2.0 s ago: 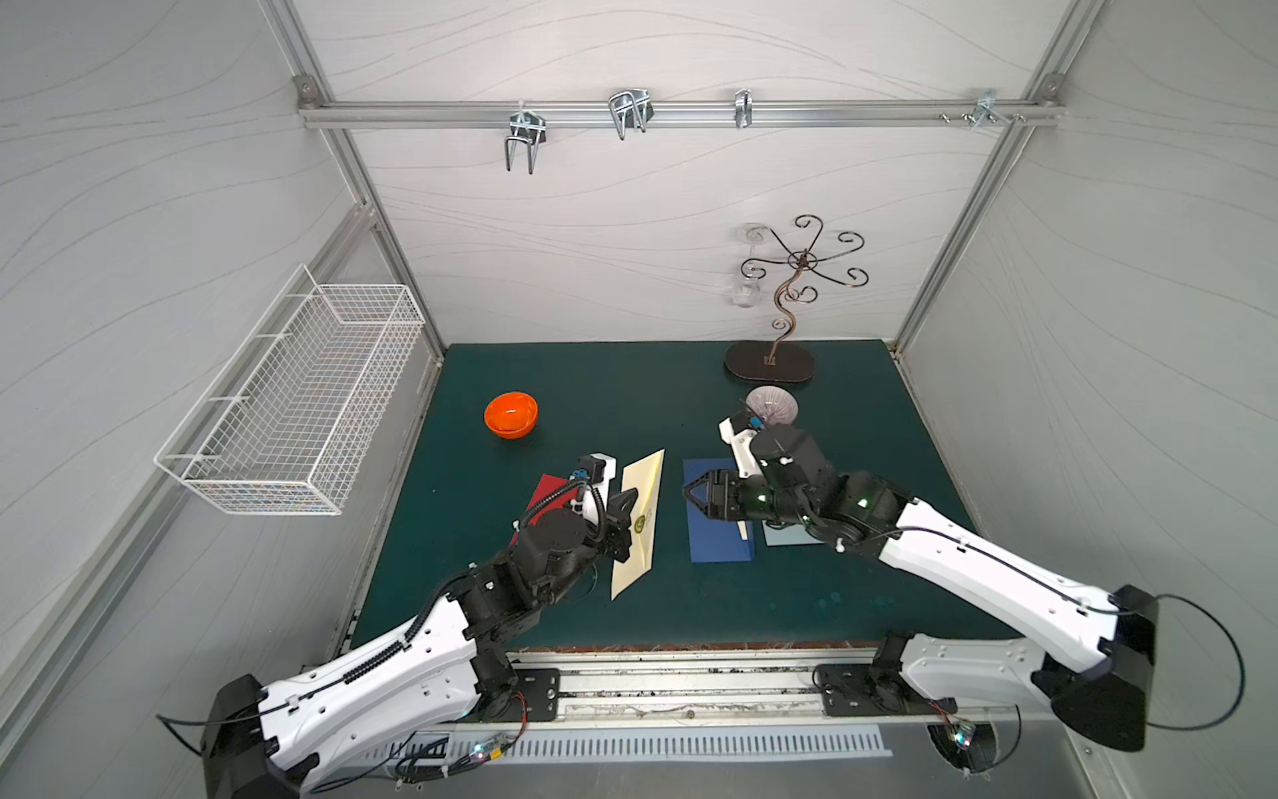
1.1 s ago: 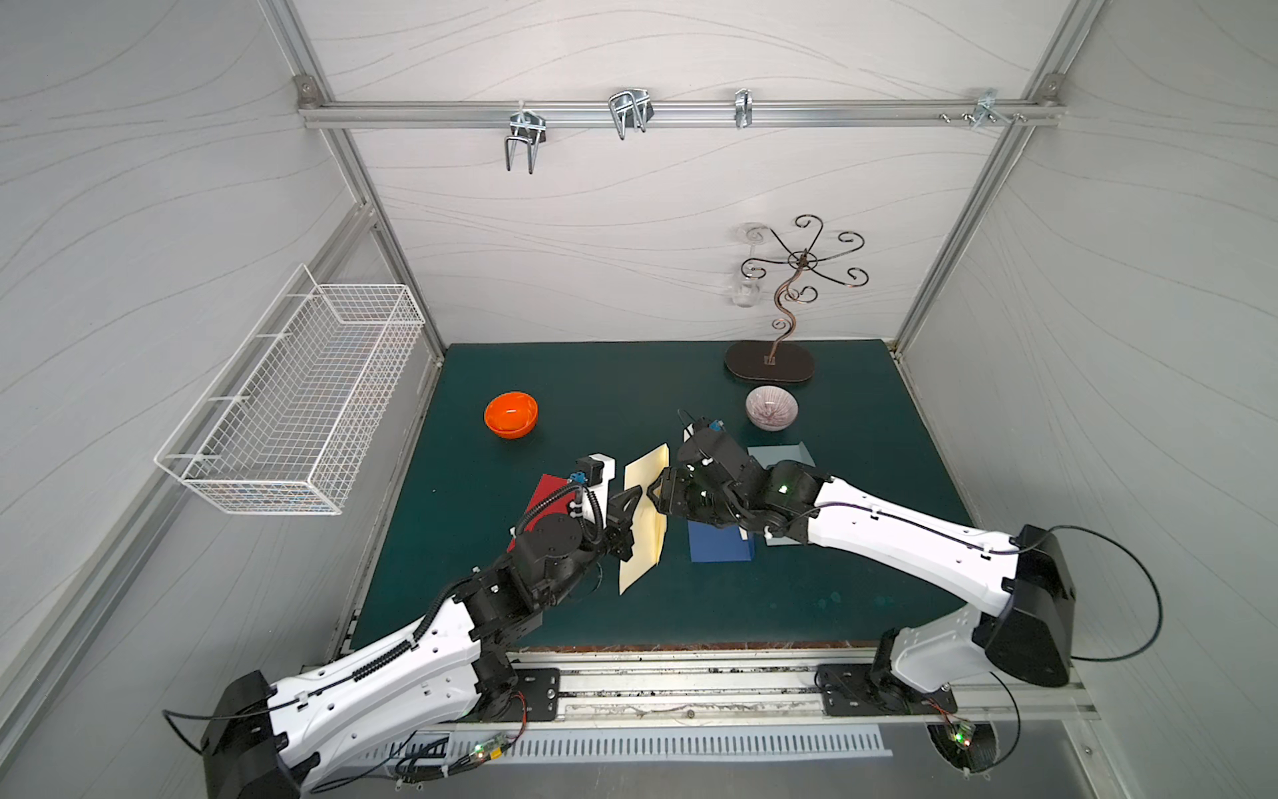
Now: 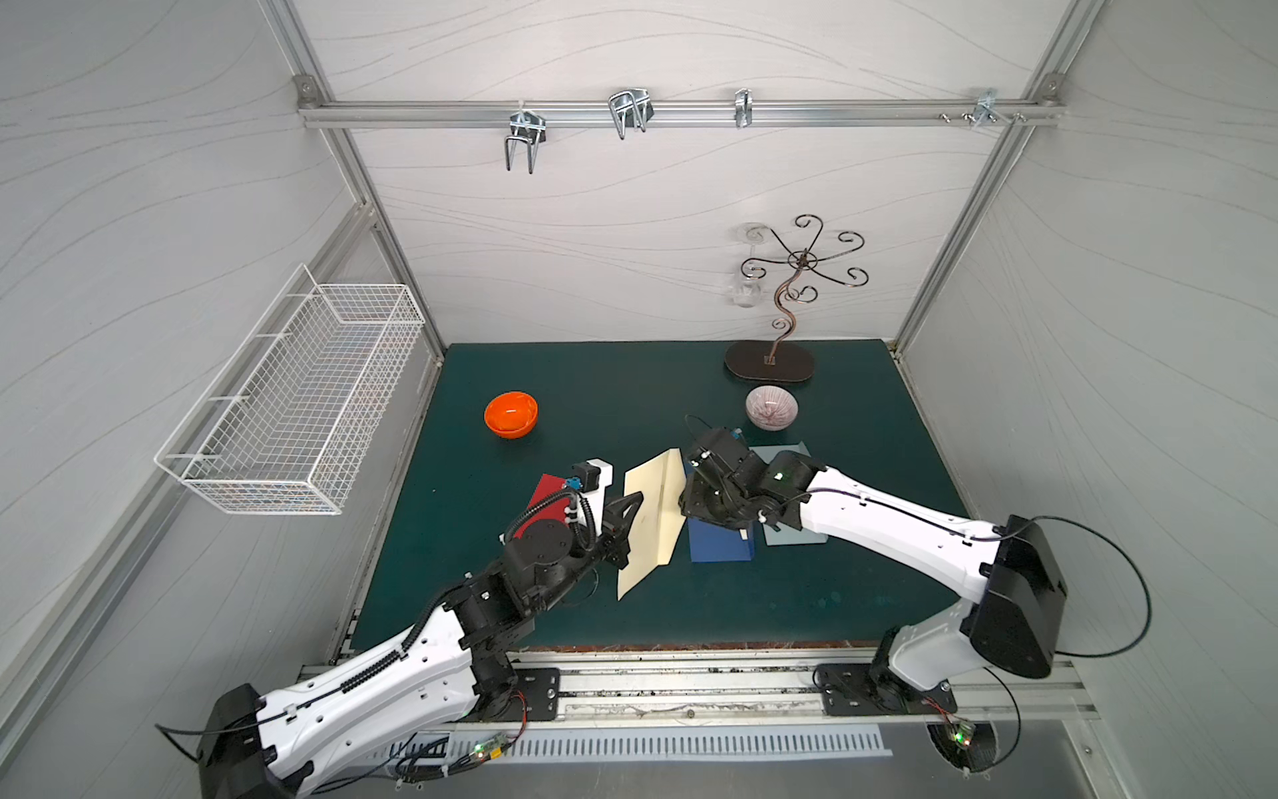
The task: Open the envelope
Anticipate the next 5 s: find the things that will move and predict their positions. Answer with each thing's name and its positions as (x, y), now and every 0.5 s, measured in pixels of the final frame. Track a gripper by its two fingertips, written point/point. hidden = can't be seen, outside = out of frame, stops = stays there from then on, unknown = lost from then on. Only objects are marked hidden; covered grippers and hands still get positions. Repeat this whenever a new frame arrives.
cream envelope: (649, 519) (651, 521) (649, 507) (647, 498) (648, 501) (649, 493) (651, 457) (639, 443) stops
robot's left gripper: (641, 495)/(641, 495) (626, 491)/(627, 491) (608, 472)/(608, 472) (612, 467)/(612, 467) (612, 473)/(612, 473) (593, 489)/(607, 475) (552, 515)/(578, 499) (548, 520)/(577, 505) (545, 525)/(575, 509) (525, 498)/(549, 473) (526, 499)/(552, 476)
robot's right gripper: (681, 500)/(707, 508) (689, 498)/(714, 499) (684, 523)/(705, 517) (686, 516)/(696, 513) (691, 515)/(692, 515) (694, 504)/(694, 504) (681, 463)/(682, 463) (658, 436)/(659, 437) (665, 458)/(680, 462) (657, 504)/(679, 509) (640, 526)/(665, 530)

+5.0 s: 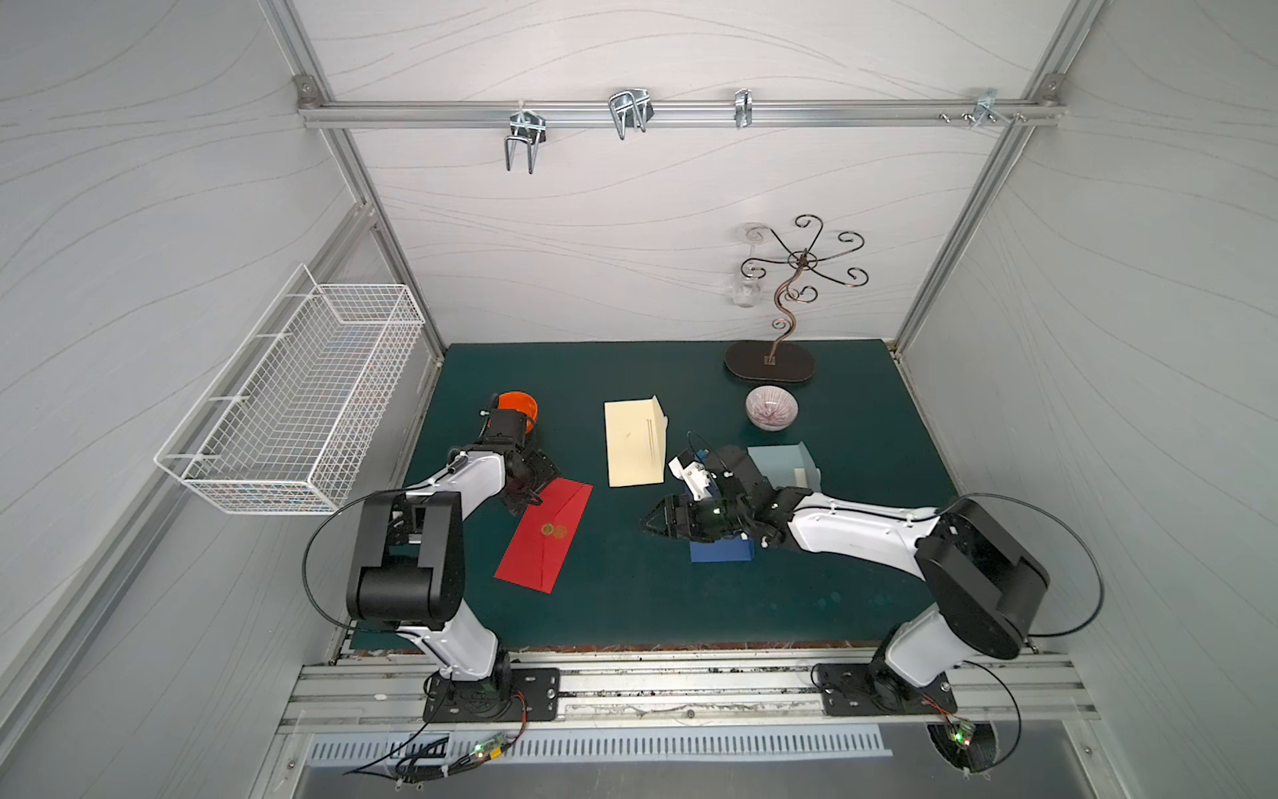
red envelope: (545, 533) (557, 542) (594, 548) (605, 553) (607, 558) stops
robot's left gripper: (526, 499)/(552, 476) (530, 520)/(554, 495) (567, 551)/(590, 530) (572, 563)/(591, 542) (579, 580)/(598, 559) (574, 591)/(594, 569) (559, 571)/(584, 550) (554, 571)/(581, 551) (569, 561)/(587, 548) (580, 563)/(596, 551) (584, 566)/(598, 555)
robot's right gripper: (640, 526)/(665, 530) (638, 531)/(663, 536) (634, 547)/(657, 553) (621, 556)/(641, 561) (622, 578)/(641, 581) (638, 575)/(659, 577) (649, 541)/(681, 529) (648, 517)/(687, 518) (629, 556)/(663, 561) stops

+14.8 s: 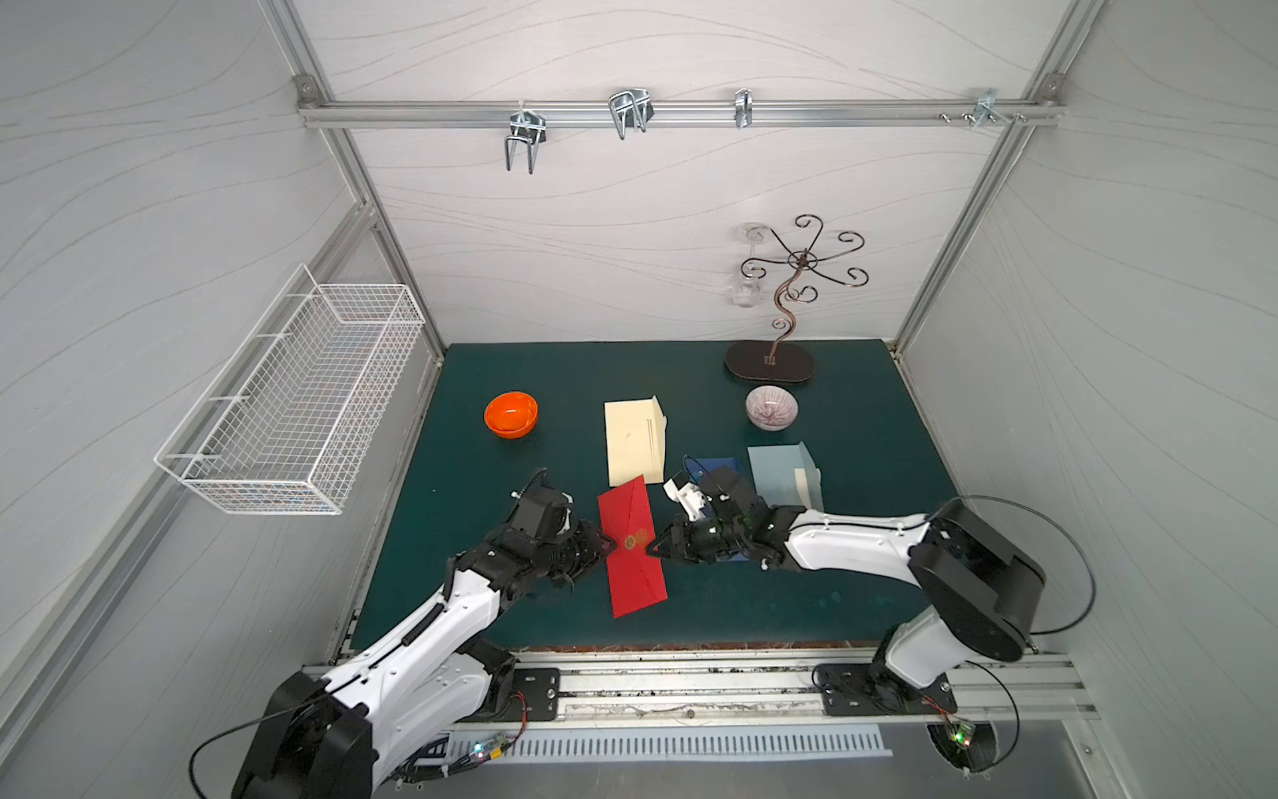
red envelope: (631, 545) (661, 499) (664, 494) (661, 498) (645, 514) (639, 534) (650, 544) stops
robot's left gripper: (603, 556)/(616, 545) (619, 507)/(636, 493) (645, 461)/(653, 450) (648, 447)/(649, 447) (634, 469)/(634, 469) (625, 490)/(625, 490) (656, 509)/(656, 509) stops
robot's right gripper: (647, 552)/(648, 552) (685, 513)/(685, 513) (692, 506)/(692, 506) (689, 509)/(689, 510) (706, 495)/(728, 500) (731, 494)/(756, 512) (679, 509)/(714, 515) stops

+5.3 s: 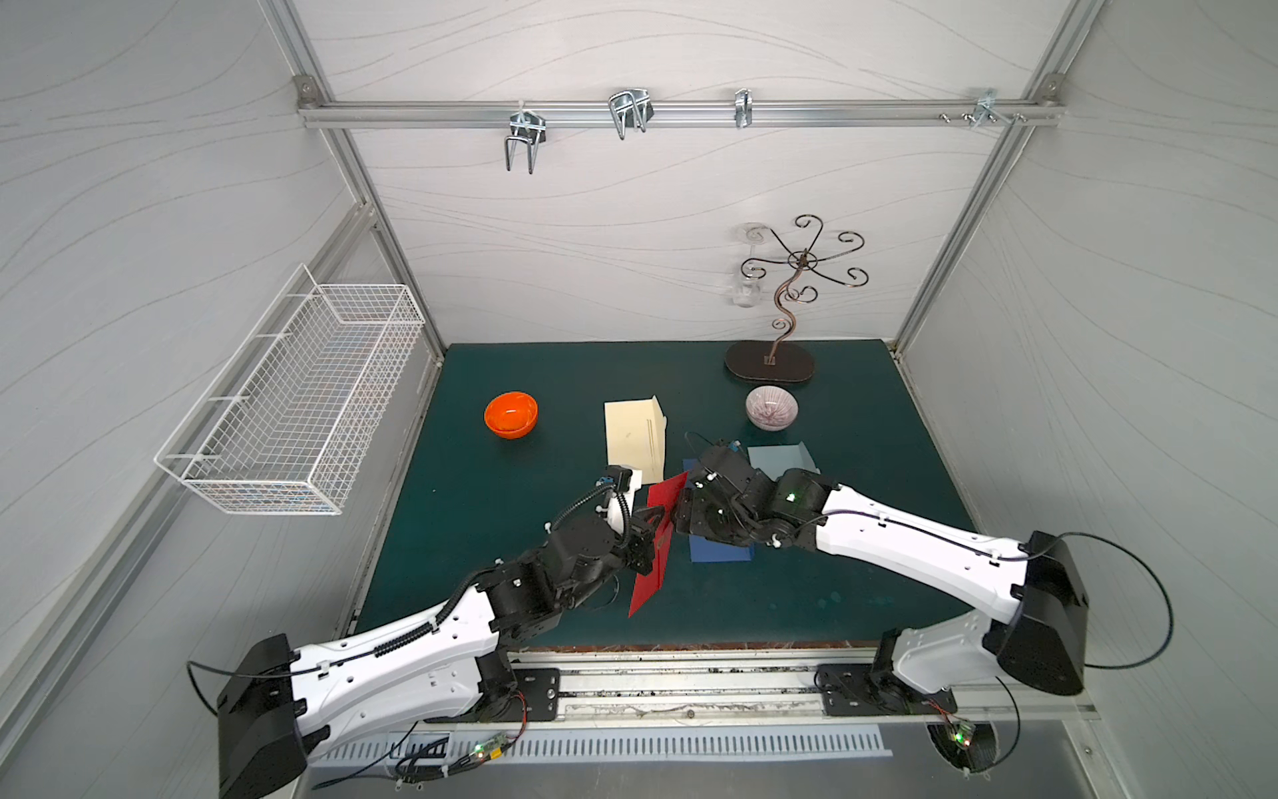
red envelope: (655, 541) (655, 541) (653, 540) (652, 540) (652, 541) (656, 540) (665, 541) (669, 539) (649, 523) (637, 508) (649, 509)
robot's left gripper: (662, 508)/(662, 508) (662, 508)/(662, 508) (663, 509)/(663, 509) (663, 509)/(663, 510) (664, 510)/(664, 510) (663, 509)/(664, 509) (662, 507)/(662, 507) (655, 510)/(655, 510) (593, 483)/(593, 483) (601, 478)/(601, 478) (619, 471)/(619, 471)

